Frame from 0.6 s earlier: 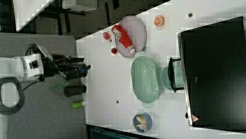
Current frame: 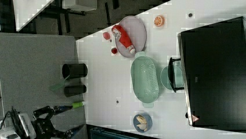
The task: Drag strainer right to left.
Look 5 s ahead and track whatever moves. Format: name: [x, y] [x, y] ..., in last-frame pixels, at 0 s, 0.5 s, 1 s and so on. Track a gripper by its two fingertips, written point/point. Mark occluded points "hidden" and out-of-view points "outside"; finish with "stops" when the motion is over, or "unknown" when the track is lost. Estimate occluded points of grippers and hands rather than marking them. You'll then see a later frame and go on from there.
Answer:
green oval strainer: [145, 80] [145, 80] [145, 80] [144, 80] [144, 80] [140, 80] [135, 81] [129, 82] [122, 83] [114, 84] [108, 85]
black two-finger gripper: [73, 107]/[84, 125] [108, 95]/[116, 111] [136, 84]/[141, 99] [140, 79]/[144, 94] [143, 74]/[146, 88] [137, 74]/[140, 88] [132, 74]/[134, 89] [127, 76]/[128, 90] [121, 77]/[121, 90] [114, 77]/[114, 90] [109, 79]/[109, 91]

